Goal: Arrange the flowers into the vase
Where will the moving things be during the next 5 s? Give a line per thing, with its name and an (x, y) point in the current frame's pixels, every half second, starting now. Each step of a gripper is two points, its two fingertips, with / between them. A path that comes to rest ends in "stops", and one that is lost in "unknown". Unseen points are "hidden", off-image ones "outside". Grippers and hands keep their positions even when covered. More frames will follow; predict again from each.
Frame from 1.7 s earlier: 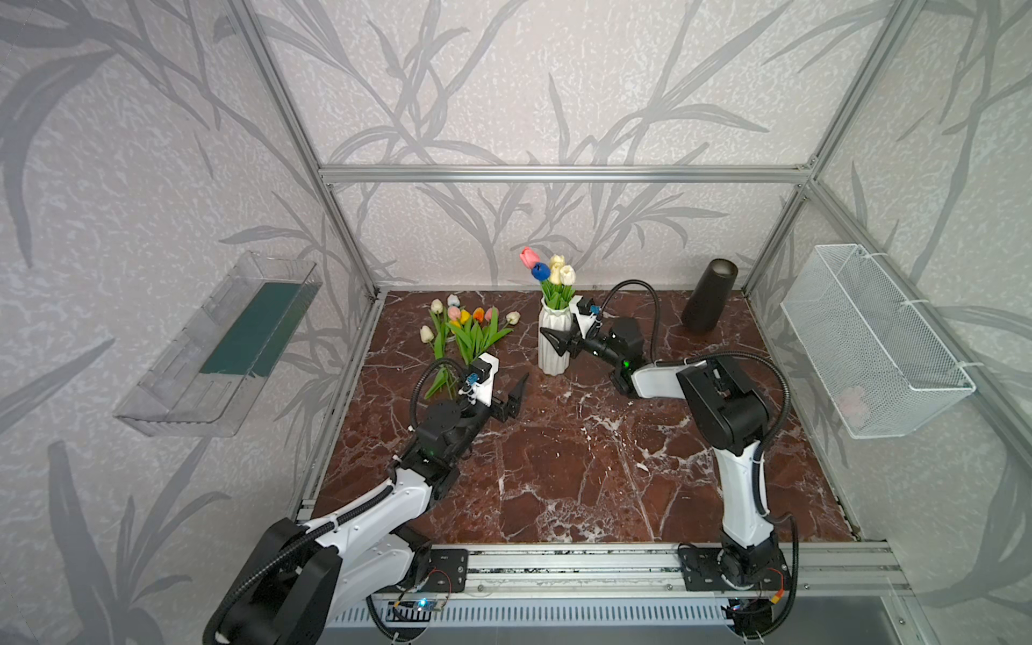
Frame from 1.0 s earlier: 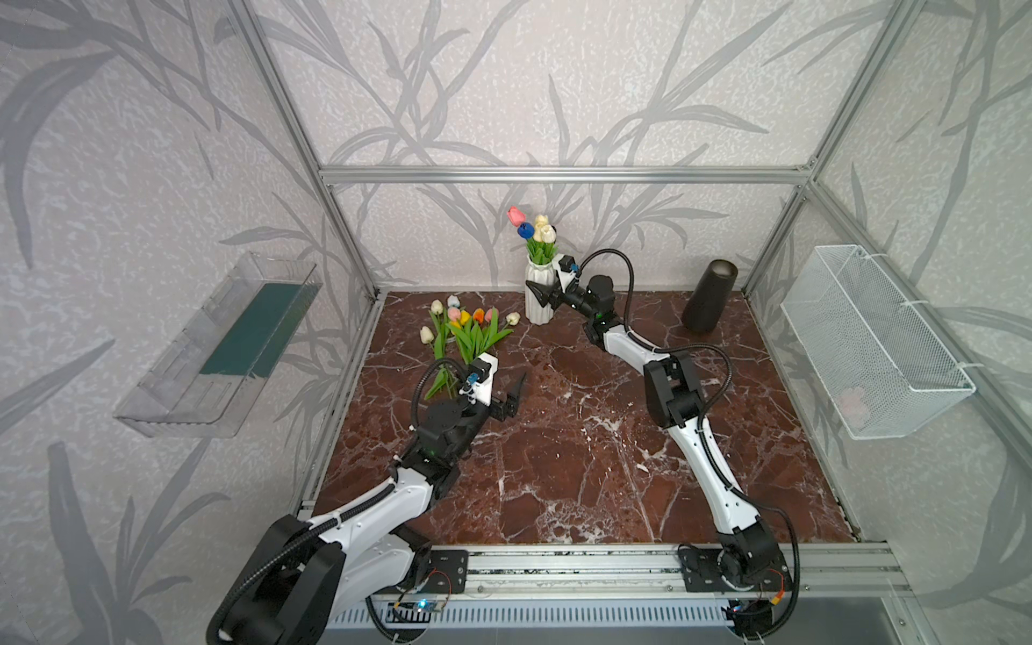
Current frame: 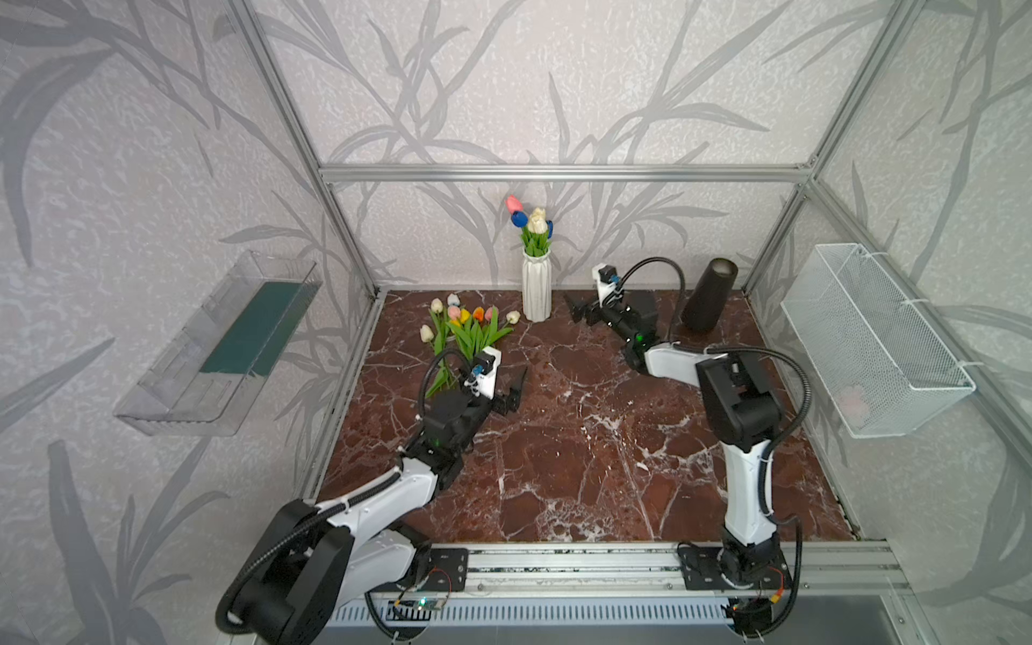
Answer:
black vase: (709, 297) (709, 297) (709, 296) (708, 294) (700, 302) (663, 329) (566, 381) (551, 391) stops
robot's left gripper: (493, 353)/(525, 369) (510, 335)/(545, 356) (512, 337)/(547, 359) (510, 338)/(545, 359) (502, 338)/(539, 357) (447, 342)/(485, 340) (439, 347)/(466, 343) (436, 355)/(453, 351) (438, 366)/(454, 363) (443, 366)/(443, 366) (434, 350)/(434, 350)
robot's right gripper: (565, 291)/(593, 274) (714, 266)/(755, 269) (699, 288)/(734, 292) (697, 275)/(728, 278) (695, 281)/(724, 281) (651, 310)/(677, 302) (544, 382)/(560, 356) (531, 394)/(544, 366) (533, 394)/(546, 366) (543, 382)/(561, 349) (551, 381)/(571, 348)

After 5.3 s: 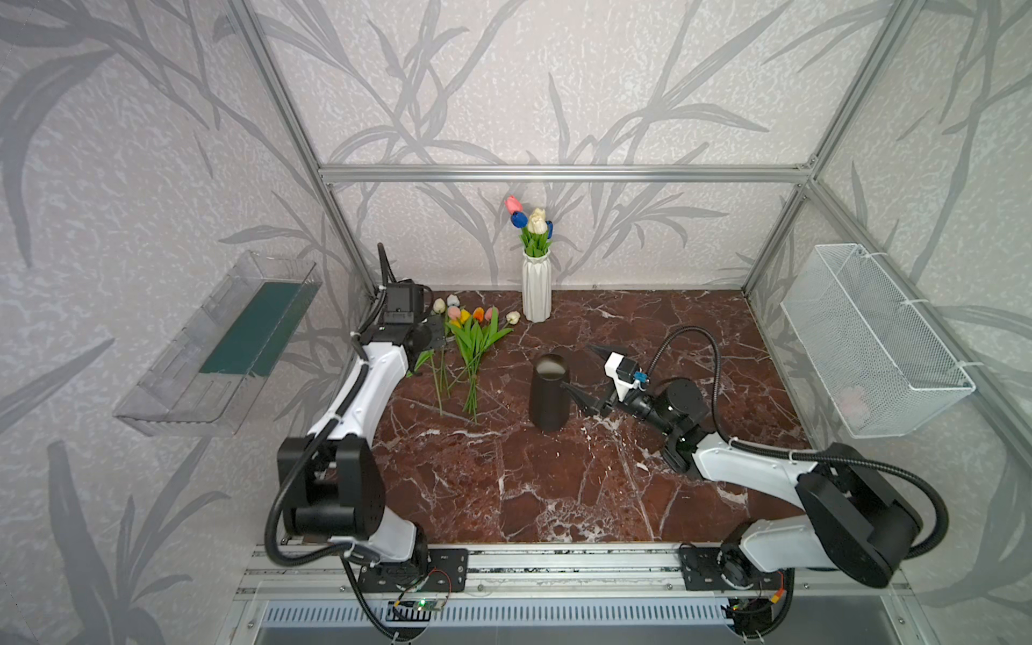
cream tulip: (416, 322) (504, 277) (542, 288) (553, 319) (559, 359) stops
white tulip: (448, 339) (448, 339) (448, 339) (448, 339) (448, 339) (448, 339) (448, 339) (446, 339) (441, 340) (439, 335) (471, 285)
robot's left gripper: (430, 333)/(430, 333) (513, 292)/(513, 292) (550, 298)/(550, 298) (558, 340)/(559, 340) (544, 341)/(560, 357) (464, 328)/(488, 330) (429, 343)/(445, 340) (438, 351)/(443, 351) (438, 358)/(438, 358) (438, 363)/(438, 362) (472, 327)/(472, 327)
robot's right gripper: (562, 383)/(585, 346) (573, 402)/(597, 363) (578, 399)/(604, 360) (577, 400)/(603, 361) (575, 402)/(600, 362) (572, 405)/(596, 366) stops

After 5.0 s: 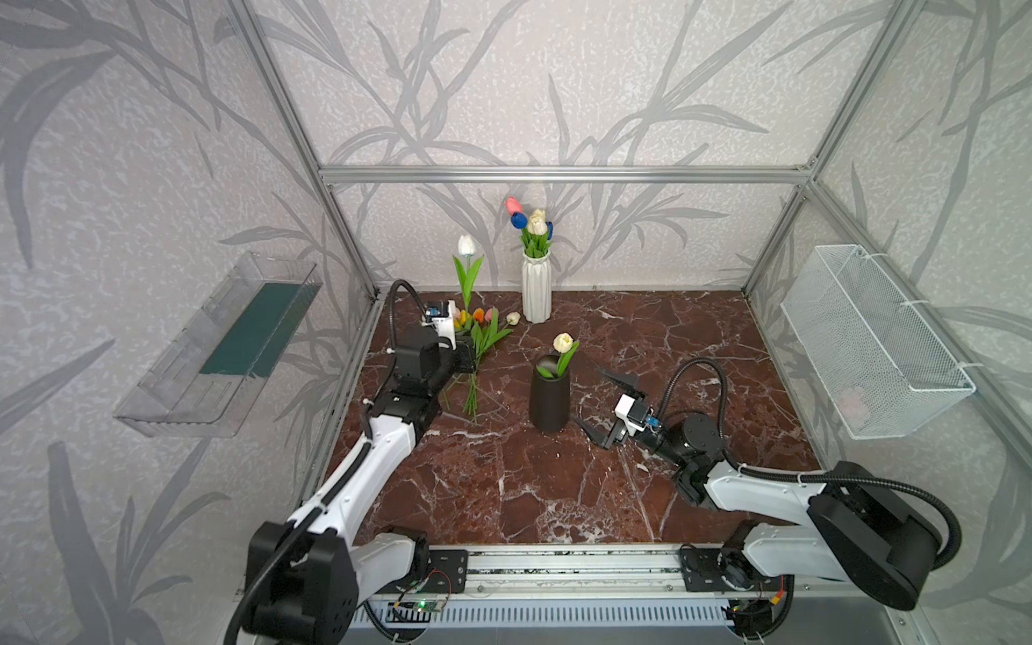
white tulip: (468, 287) (522, 263) (550, 273) (556, 308) (555, 347) stops
cream tulip: (435, 352) (435, 352) (435, 352) (435, 352) (435, 352) (435, 352) (435, 352) (433, 348) (428, 339) (431, 324) (493, 274)
robot's left gripper: (468, 332)/(468, 332) (522, 311)/(522, 312) (551, 319)/(551, 319) (553, 344)/(557, 347) (536, 344)/(544, 350) (443, 306)/(467, 303) (425, 359)/(445, 354) (428, 365)/(440, 362) (433, 364)/(433, 364) (426, 340)/(426, 340) (497, 310)/(497, 310)

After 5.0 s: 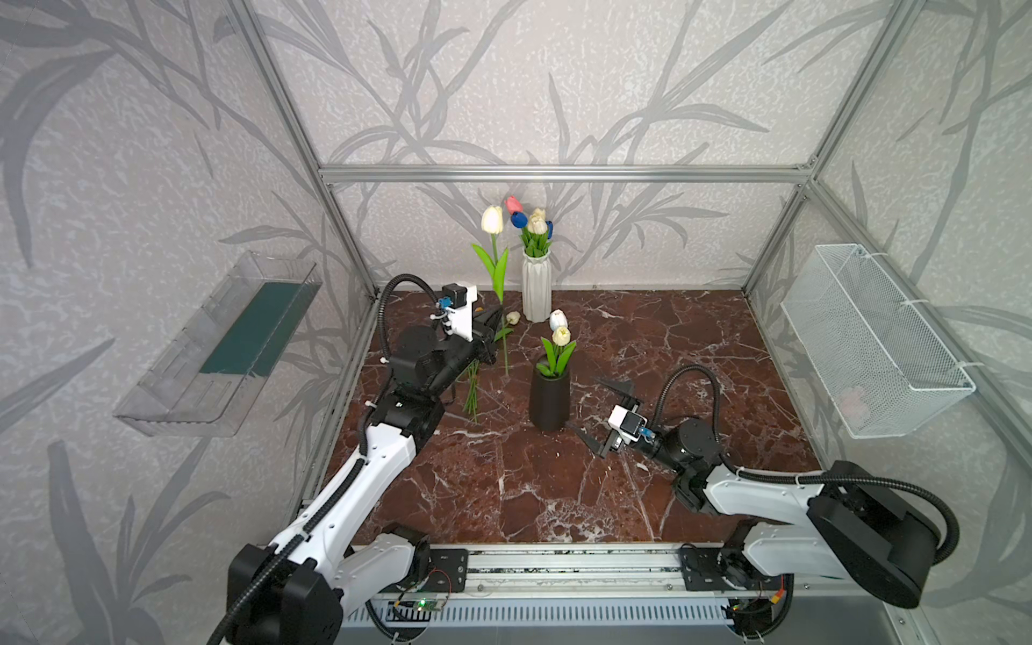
cream tulip: (497, 271) (543, 271) (544, 289) (545, 314) (546, 339) (547, 355) stops
cream tulip: (490, 343) (490, 343) (490, 343) (490, 343) (490, 343) (490, 343) (490, 343) (488, 338) (482, 324) (494, 302) (514, 286)
robot's left gripper: (501, 308)/(501, 308) (546, 309)/(546, 309) (547, 322)/(547, 322) (536, 328)/(543, 335) (490, 309)/(502, 313) (459, 341)/(471, 341) (464, 366)/(473, 367) (471, 370)/(471, 370) (472, 360)/(472, 360) (491, 332)/(492, 332) (536, 330)/(537, 330)

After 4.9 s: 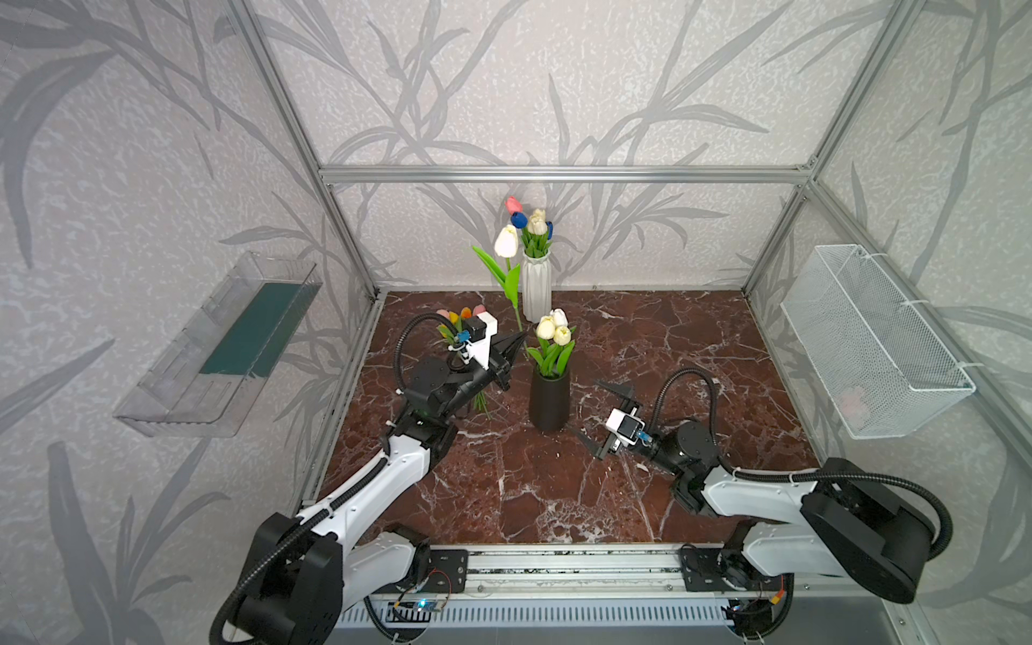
cream tulip: (510, 285) (530, 287) (539, 295) (546, 302) (553, 308) (560, 326) (560, 363) stops
robot's left gripper: (526, 333)/(526, 333) (552, 332)/(552, 332) (554, 340)/(554, 340) (559, 351)/(559, 351) (559, 349)/(559, 349) (557, 362)/(562, 367) (541, 362)/(555, 376) (471, 322)/(491, 326) (474, 355)/(482, 354) (478, 374)/(486, 374) (480, 373)/(482, 373)

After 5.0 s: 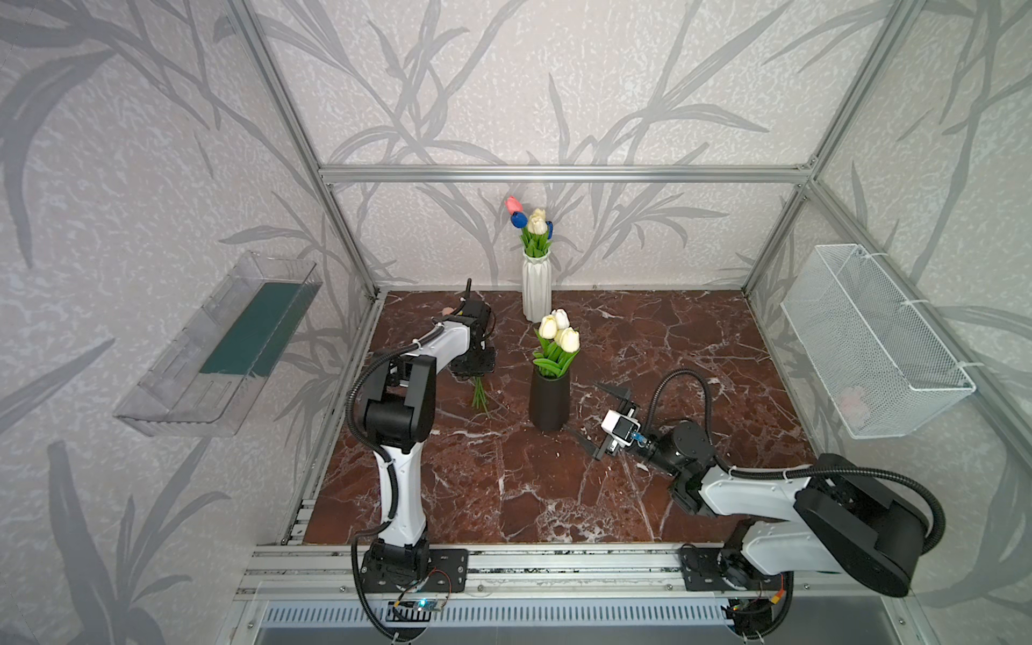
bunch of pink and yellow tulips: (472, 348) (472, 337) (498, 340) (500, 348) (497, 348) (486, 336) (487, 280) (515, 276) (522, 277) (530, 295) (539, 324)
robot's left gripper: (480, 373)/(482, 373) (479, 362)/(479, 362) (500, 363)/(501, 363) (494, 363)/(512, 363) (501, 371)/(502, 371) (489, 351)/(489, 351) (504, 320)/(505, 320) (538, 333)/(538, 333) (542, 332)/(543, 332) (546, 342)/(546, 343) (544, 348)/(552, 357)

